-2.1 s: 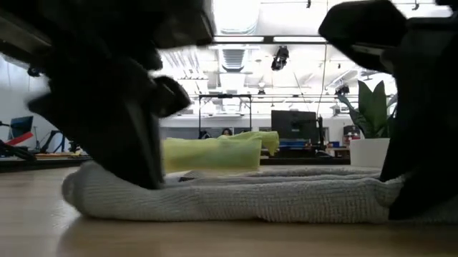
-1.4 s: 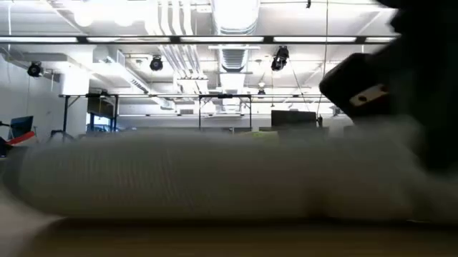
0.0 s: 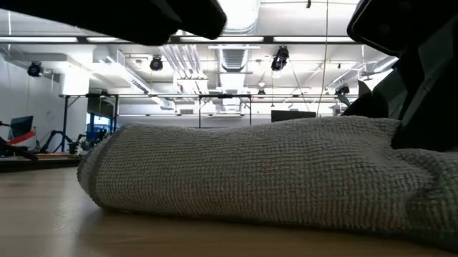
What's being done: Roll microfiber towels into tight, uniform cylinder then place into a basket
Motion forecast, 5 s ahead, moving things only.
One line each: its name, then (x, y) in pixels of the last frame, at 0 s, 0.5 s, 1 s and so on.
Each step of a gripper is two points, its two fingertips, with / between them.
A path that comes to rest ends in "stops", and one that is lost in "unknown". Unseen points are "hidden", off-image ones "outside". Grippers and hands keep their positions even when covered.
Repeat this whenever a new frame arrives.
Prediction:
gray microfiber towel: (286, 175) (293, 178) (313, 174) (318, 170) (312, 173) (301, 166) (298, 152) (294, 146) (288, 152) (282, 160) (278, 164)
robot's left gripper: (230, 14)/(202, 15) (282, 135)/(230, 206) (295, 118)/(274, 185) (284, 157)/(277, 202) (267, 189)/(267, 191) (240, 163)/(240, 163) (242, 132)/(241, 132) (237, 133)/(237, 134) (229, 140)/(229, 140) (216, 144)/(216, 144) (213, 144)/(213, 145)
robot's right gripper: (395, 152)/(395, 152) (383, 148)/(383, 148) (377, 127)/(377, 127) (380, 124)/(378, 125) (398, 119)/(367, 141) outside/(392, 78) outside/(390, 104) (415, 99)/(357, 94) (433, 131)/(367, 115) (379, 157)/(367, 147) (422, 235)/(390, 209)

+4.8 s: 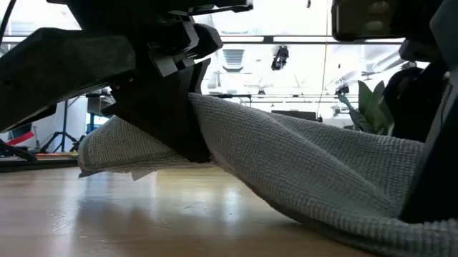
gray microfiber towel: (279, 164) (277, 164) (268, 128) (242, 100) (218, 91) (209, 112) (212, 131) (216, 136) (220, 129) stops
robot's left gripper: (213, 145)/(213, 145) (210, 145)/(210, 145) (183, 128)/(183, 128) (186, 97)/(186, 97) (194, 90)/(194, 90) (184, 117)/(184, 117) (188, 145)/(188, 145) (183, 146)/(179, 152) (176, 126)/(172, 134) (174, 136)/(170, 144) (167, 130)/(164, 138)
robot's right gripper: (418, 218)/(383, 199) (428, 227)/(396, 208) (396, 159)/(395, 158) (299, 108)/(299, 107) (271, 91)/(271, 91) (251, 104)/(251, 104) (259, 133)/(259, 133) (265, 144)/(265, 141) (262, 130)/(261, 124) (272, 142)/(271, 136) (264, 134)/(263, 129)

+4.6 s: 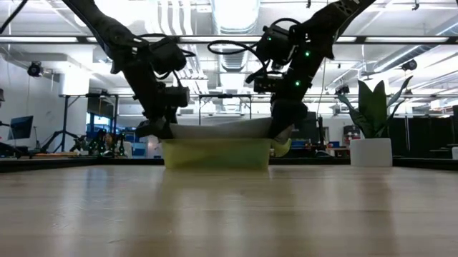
yellow translucent basket: (216, 154) (212, 154) (207, 154) stops
robot's left gripper: (172, 138)/(168, 146) (166, 128)/(162, 137) (162, 128)/(157, 139) (155, 102)/(153, 116) (178, 121)/(173, 130) (178, 155)/(172, 168) (179, 150)/(173, 162) stops
robot's right gripper: (271, 142)/(271, 137) (265, 132)/(264, 128) (268, 131)/(267, 125) (269, 131)/(268, 123) (255, 126)/(255, 121) (255, 121)/(254, 116) (259, 88)/(260, 88) (292, 112)/(287, 102) (289, 124)/(283, 113) (296, 150)/(290, 140) (262, 91)/(264, 81)

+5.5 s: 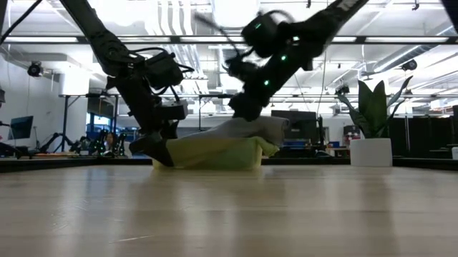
gray microfiber towel: (230, 136) (229, 145) (239, 124) (241, 128) (240, 132) (243, 140) (242, 143) (240, 143) (244, 144) stops
robot's left gripper: (177, 151)/(171, 163) (172, 152)/(167, 164) (172, 137)/(169, 149) (171, 116)/(169, 127) (194, 118)/(193, 127) (196, 145)/(195, 157) (197, 149)/(199, 161) (194, 152)/(196, 164) (194, 152)/(196, 164) (183, 119)/(185, 127) (166, 84)/(166, 81)
robot's right gripper: (232, 118)/(235, 115) (245, 151)/(245, 151) (238, 102)/(238, 102) (242, 99)/(242, 99) (234, 111)/(234, 111) (239, 139)/(239, 139) (238, 134)/(240, 131) (265, 103)/(271, 98) (303, 126)/(305, 117) (300, 104)/(302, 100) (335, 86)/(335, 86)

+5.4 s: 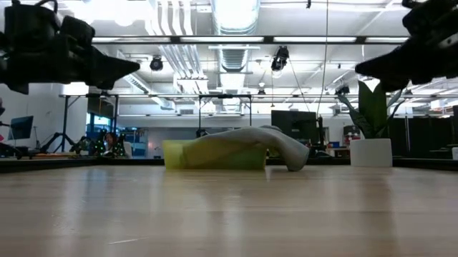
robot's left gripper: (140, 67)/(140, 67) (129, 63)/(129, 63) (115, 29)/(115, 29) (116, 43)/(116, 43) (123, 68)/(123, 68) (124, 81)/(124, 81) (124, 87)/(124, 87) (124, 92)/(124, 92) (124, 98)/(124, 98) (123, 107)/(123, 107) (120, 124)/(120, 124)
robot's right gripper: (355, 69)/(355, 70) (346, 75)/(346, 75) (346, 41)/(345, 42) (357, 55)/(357, 55) (356, 70)/(356, 70) stops

